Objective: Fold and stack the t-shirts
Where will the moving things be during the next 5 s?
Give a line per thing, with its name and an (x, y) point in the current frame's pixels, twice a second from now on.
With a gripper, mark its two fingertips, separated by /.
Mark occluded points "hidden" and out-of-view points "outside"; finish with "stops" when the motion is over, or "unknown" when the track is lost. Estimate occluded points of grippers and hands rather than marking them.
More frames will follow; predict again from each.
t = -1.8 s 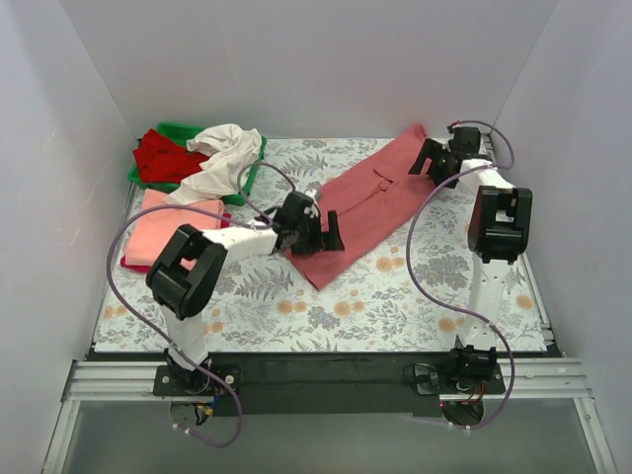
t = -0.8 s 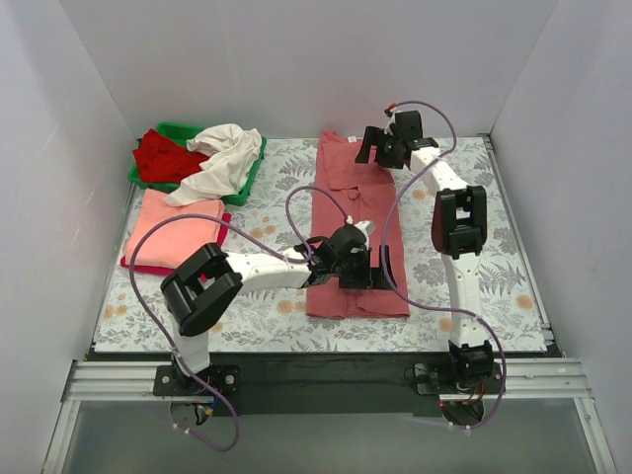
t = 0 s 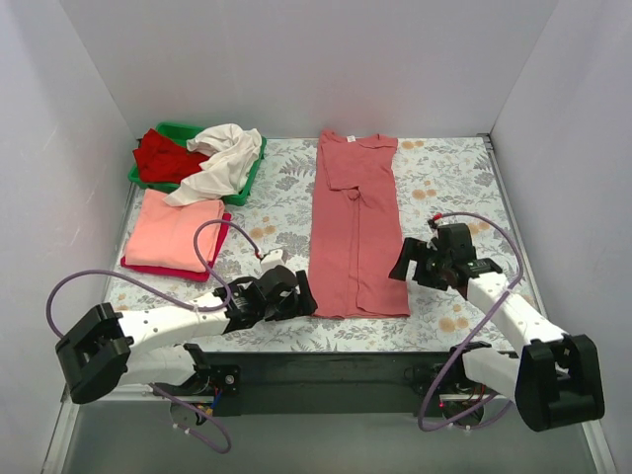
dusty rose t-shirt: (357, 229) (357, 229) (357, 230) (354, 237) (353, 217) (353, 210) (354, 203) stops
robot's left gripper: (289, 310)/(316, 305) (308, 311)/(313, 310) (312, 314)/(314, 314) (311, 321)/(313, 321) (322, 278)/(324, 277) (326, 225)/(328, 224) (325, 201)/(327, 201) (321, 197)/(323, 196) (303, 200)/(330, 192) (291, 242)/(318, 232) (300, 249)/(315, 243)
robot's right gripper: (390, 274)/(418, 281) (395, 301)/(417, 306) (399, 316)/(401, 317) (393, 325)/(393, 325) (388, 275)/(388, 275) (390, 226)/(390, 226) (388, 207)/(388, 207) (389, 202)/(389, 202) (380, 196)/(401, 201) (383, 243)/(407, 249) (387, 249)/(403, 254)

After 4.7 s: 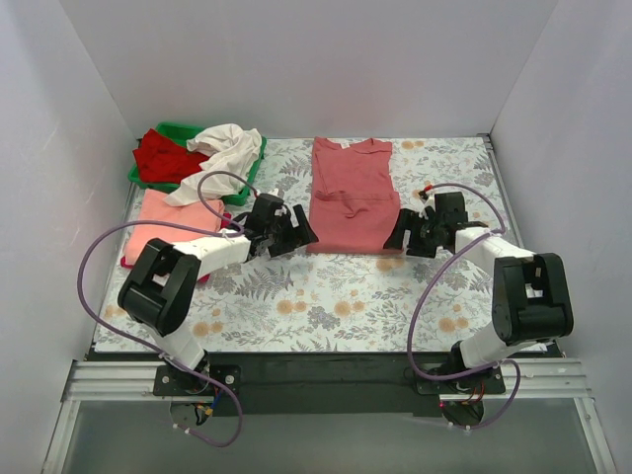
dusty rose t-shirt: (354, 198) (355, 207) (356, 216) (352, 239) (347, 245) (345, 236) (343, 231) (340, 229) (339, 224) stops
robot's left gripper: (294, 249)/(317, 240) (307, 248)/(310, 247) (308, 259)/(310, 259) (309, 293)/(311, 293) (308, 279)/(310, 278) (301, 244)/(303, 243) (289, 218)/(291, 217) (283, 208)/(285, 207) (282, 197)/(285, 195) (269, 196)/(294, 182) (263, 223)/(290, 209)
robot's right gripper: (384, 246)/(406, 252) (392, 250)/(398, 252) (397, 264)/(397, 264) (408, 291)/(408, 291) (416, 265)/(416, 265) (405, 227)/(405, 227) (391, 207)/(391, 207) (381, 199)/(381, 199) (376, 187)/(376, 187) (375, 174)/(396, 179) (394, 224)/(422, 227)

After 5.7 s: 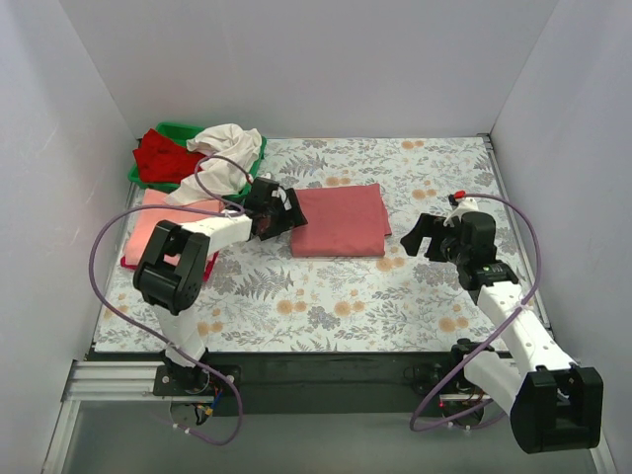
dusty rose t-shirt: (339, 221) (340, 221) (323, 233) (282, 244) (237, 238) (210, 223) (192, 214) (182, 216) (175, 220) (169, 223) (168, 226)
robot's left gripper: (280, 233)/(307, 222) (298, 223)/(312, 219) (290, 229)/(293, 230) (246, 226)/(249, 228) (198, 212)/(201, 214) (182, 192)/(186, 194) (171, 179)/(174, 181) (150, 197)/(154, 198) (138, 207)/(142, 208) (123, 207)/(131, 207) (104, 197)/(139, 195)
robot's right gripper: (403, 239)/(431, 242) (407, 236)/(437, 238) (412, 239)/(443, 241) (418, 242)/(450, 246) (426, 241)/(458, 246) (425, 244)/(457, 250) stops

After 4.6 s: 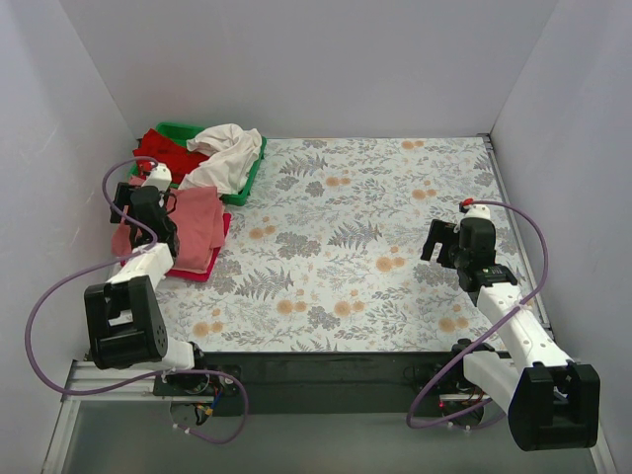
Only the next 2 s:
robot's left gripper: (112, 206)/(139, 207) (102, 188)/(139, 183) (167, 160)/(199, 143) (247, 218)/(277, 208) (240, 235)/(269, 223)
robot's right gripper: (426, 246)/(458, 252) (426, 246)/(458, 252) (427, 244)/(460, 250) (425, 229)/(458, 236) (419, 242)/(449, 251)

